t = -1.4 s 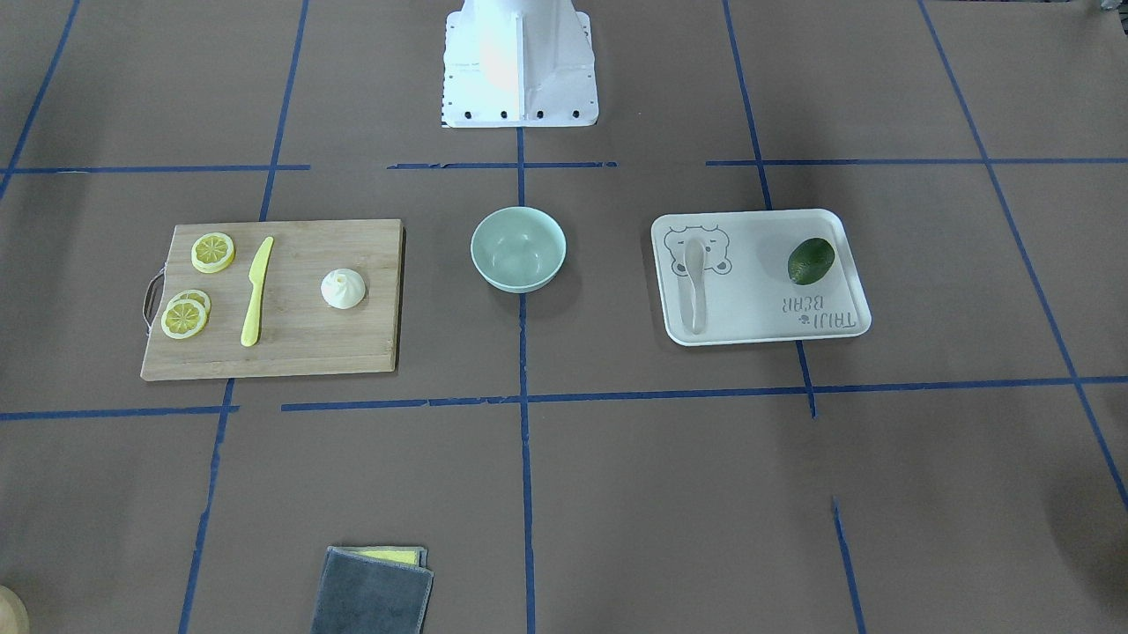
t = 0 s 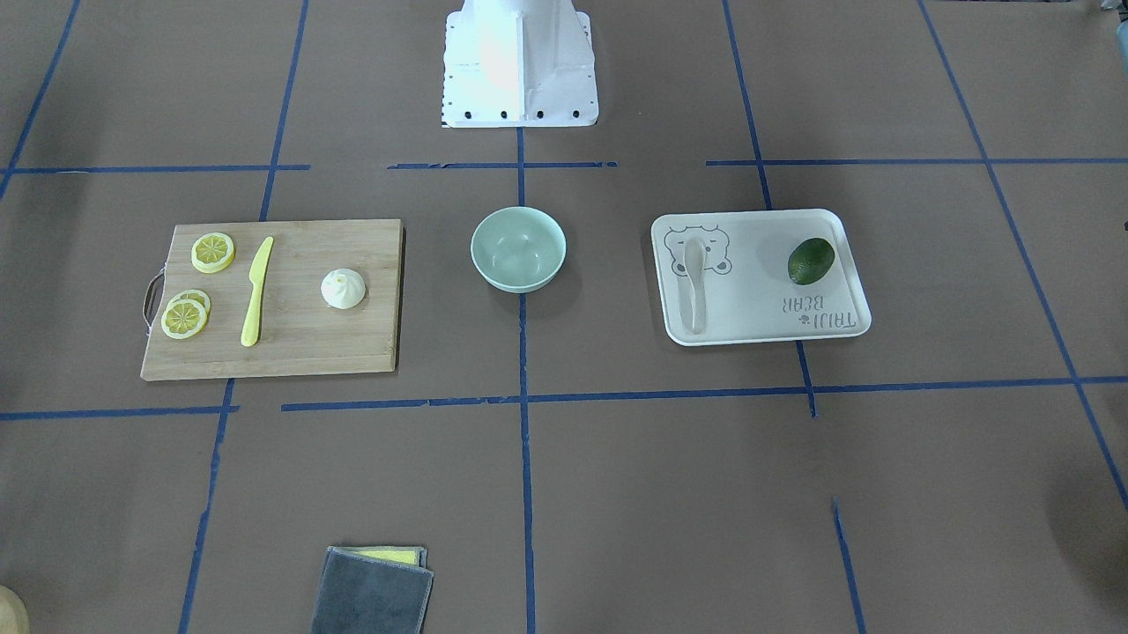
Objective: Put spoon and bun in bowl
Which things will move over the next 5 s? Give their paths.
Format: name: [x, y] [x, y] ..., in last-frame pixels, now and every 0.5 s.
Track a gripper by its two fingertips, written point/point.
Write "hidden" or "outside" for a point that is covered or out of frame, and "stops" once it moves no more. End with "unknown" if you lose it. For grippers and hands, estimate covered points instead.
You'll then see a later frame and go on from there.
white spoon: [696, 282] [696, 282] [696, 282] [696, 282] [696, 282] [697, 282] [697, 282] [689, 280] [643, 270] [596, 261] [547, 266]
robot's left gripper: outside [1062, 293]/[987, 248] [876, 300]/[816, 267] [783, 292]/[727, 281] [724, 284]/[672, 277] [716, 290]/[673, 285] [718, 294]/[680, 291] [699, 294]/[694, 294] [679, 286]/[675, 286] [594, 264]/[590, 265] [531, 263]/[527, 265]

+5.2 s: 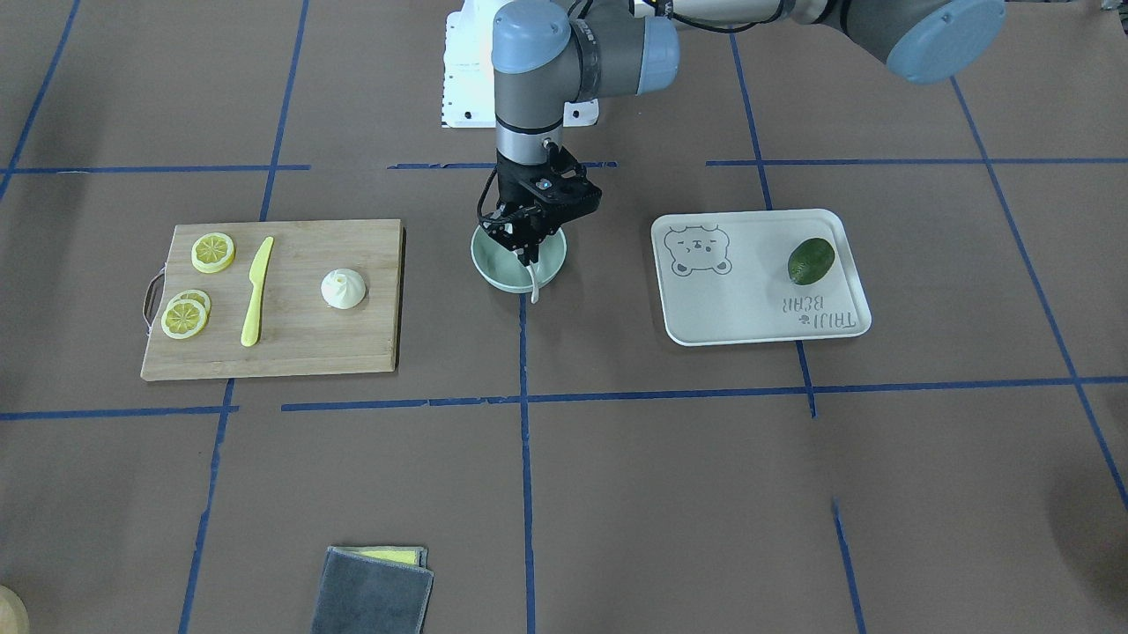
white round bun: [344, 289] [344, 289] [344, 289] [344, 289] [344, 289] [344, 289] [344, 289] [344, 289] [344, 289] [373, 282] [427, 271]
robot's left gripper: [530, 263]/[523, 265] [578, 243]/[533, 248] [712, 260]/[642, 246] [948, 295]/[866, 268] outside/[1108, 241] outside outside stops
robot's right gripper: outside outside outside outside [112, 250]/[39, 290] [207, 254]/[130, 289] [302, 251]/[230, 277] [361, 258]/[301, 276] [362, 269]/[310, 284] [349, 279]/[330, 285] [401, 271]/[393, 274]

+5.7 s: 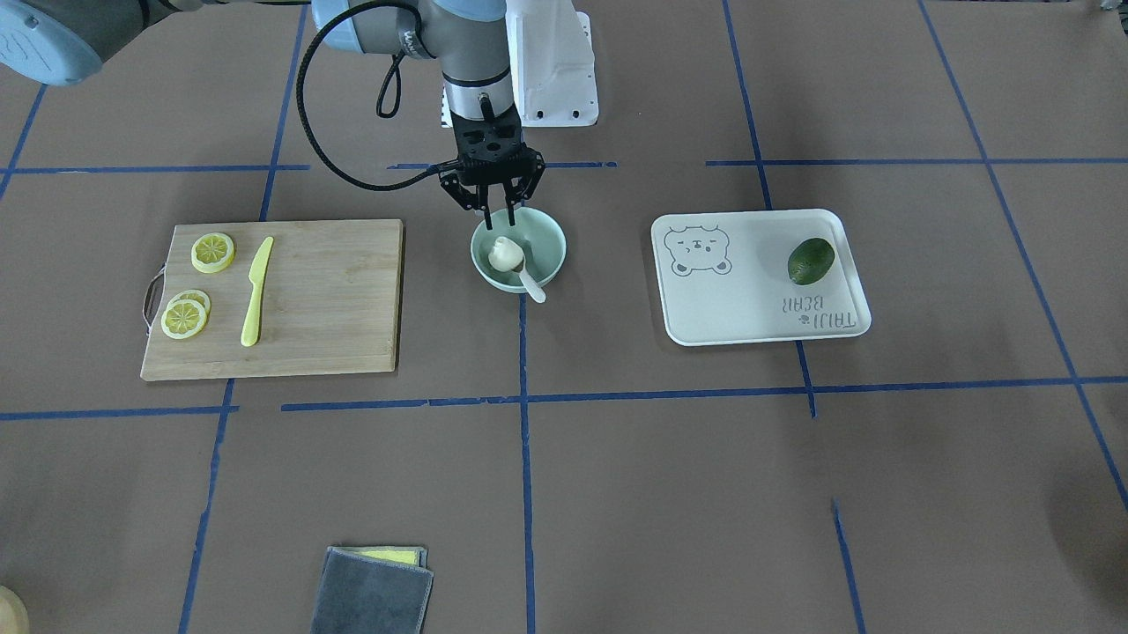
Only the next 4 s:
robot's right gripper: [505, 224]/[495, 226] [525, 213]/[467, 225] [419, 232]/[345, 255] [86, 258]/outside outside outside outside stops

